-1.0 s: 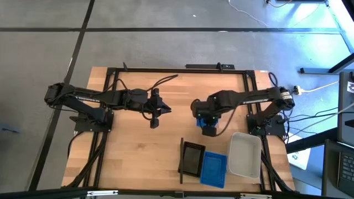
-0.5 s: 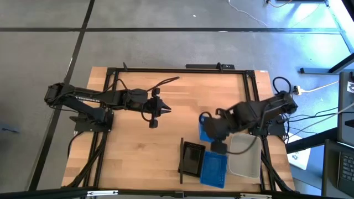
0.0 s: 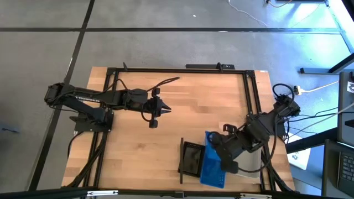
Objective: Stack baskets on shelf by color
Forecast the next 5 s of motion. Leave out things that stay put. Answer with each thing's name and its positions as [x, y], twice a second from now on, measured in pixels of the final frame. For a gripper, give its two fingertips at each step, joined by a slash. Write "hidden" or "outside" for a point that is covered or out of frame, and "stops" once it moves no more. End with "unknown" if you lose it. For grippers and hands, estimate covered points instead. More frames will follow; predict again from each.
blue plastic basket: [215, 146] [215, 153] [215, 159] [215, 161] [217, 159] stops
blue plastic basket: [213, 169] [213, 169] [213, 169] [215, 167] [216, 162] [218, 159] stops
robot's left gripper: [171, 109]/[171, 111] [171, 109]/[171, 111] [171, 108]/[171, 110] [171, 108]/[171, 109] [171, 108]/[171, 109] [171, 108]/[171, 109] [165, 106]/[165, 108] [162, 111]/[162, 111] [143, 108]/[143, 108] [126, 106]/[126, 106] [125, 107]/[125, 107]
robot's right gripper: [220, 152]/[220, 152] [223, 159]/[223, 159] [222, 166]/[222, 166] [223, 167]/[223, 167] [222, 167]/[222, 165] [220, 162]/[220, 160] [220, 122]/[220, 121] [238, 102]/[238, 102] [242, 111]/[242, 111] [249, 110]/[249, 110] [249, 112]/[249, 112]

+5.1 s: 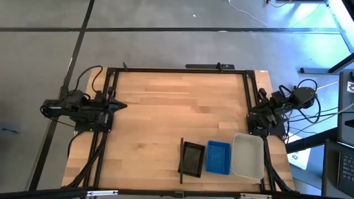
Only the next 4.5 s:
robot's left gripper: [127, 106]/[127, 106] [136, 111]/[136, 111] [139, 112]/[139, 112] [141, 115]/[141, 115] stops
robot's right gripper: [249, 111]/[249, 111] [238, 118]/[238, 118] [227, 126]/[227, 126] stops

